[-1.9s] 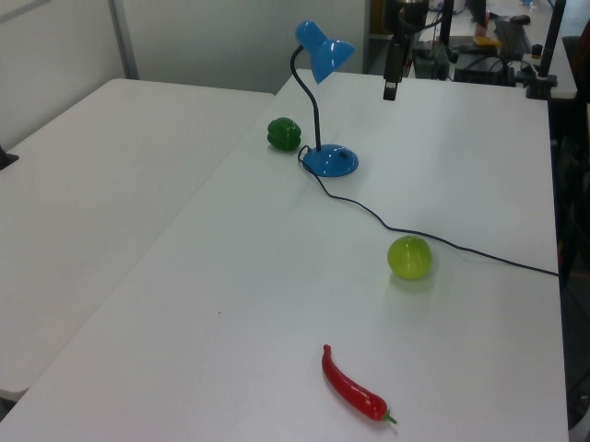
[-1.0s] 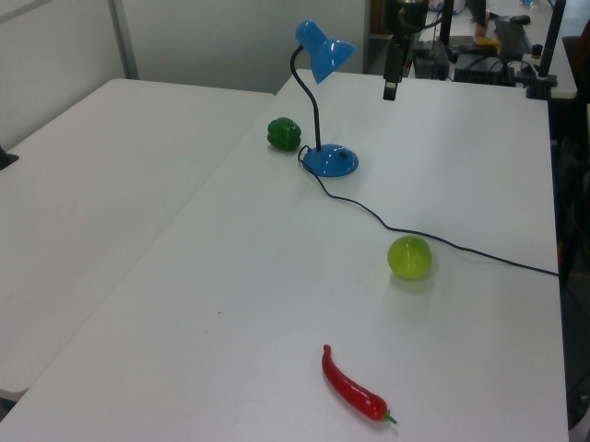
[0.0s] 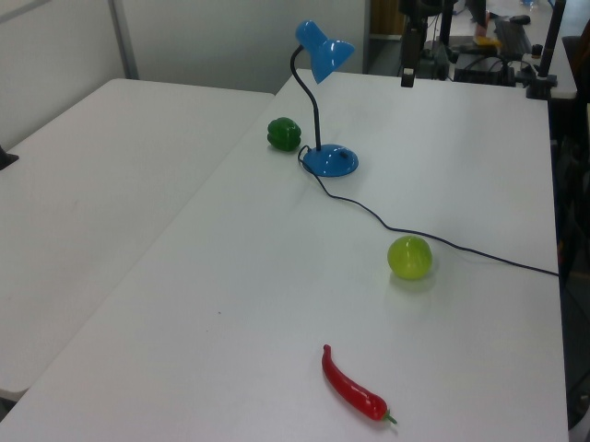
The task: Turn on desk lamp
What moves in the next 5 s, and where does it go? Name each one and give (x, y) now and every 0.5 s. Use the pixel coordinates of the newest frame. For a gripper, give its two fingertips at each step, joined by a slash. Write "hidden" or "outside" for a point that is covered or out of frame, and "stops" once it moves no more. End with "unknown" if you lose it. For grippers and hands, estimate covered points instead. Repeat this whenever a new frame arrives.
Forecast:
gripper: (412, 70)/(407, 86) (407, 85)/(406, 89) (410, 99)/(410, 99) (419, 117)/(419, 117) (401, 139)/(400, 139) (388, 150)/(388, 150) (375, 158)/(375, 158) (360, 151)/(360, 151) (346, 148)/(346, 148) stops

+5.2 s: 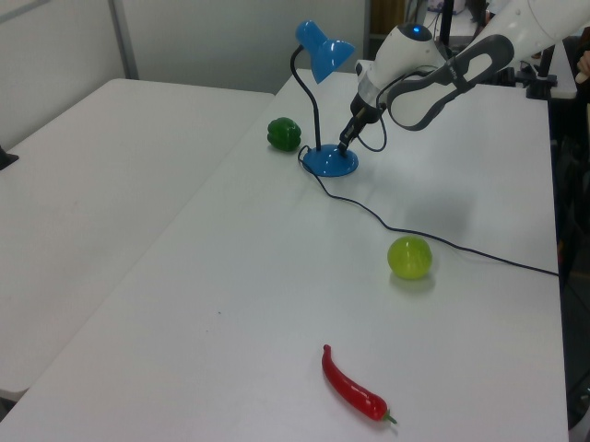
gripper: (342, 149)/(342, 149) (342, 149)/(342, 149) (342, 150)/(342, 150) (342, 150)/(342, 150) (341, 151)/(341, 151) (341, 151)/(341, 151) (350, 151)/(350, 151) (384, 149)/(383, 150) (430, 108)/(419, 119) (434, 54)/(412, 61) (421, 66)/(393, 73)

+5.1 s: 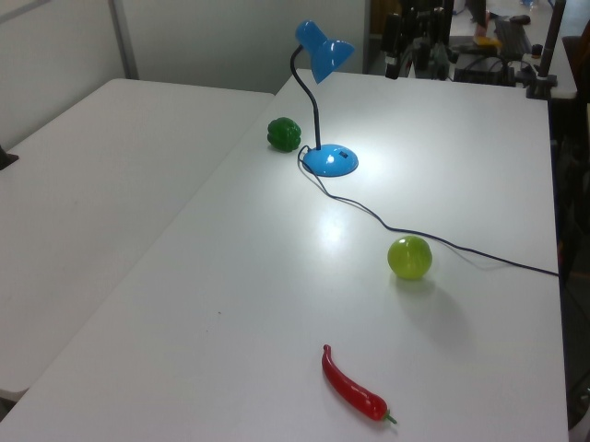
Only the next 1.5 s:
gripper: (419, 70)/(392, 77) (410, 65)/(403, 82) (407, 66)/(404, 83) (405, 69)/(404, 87)

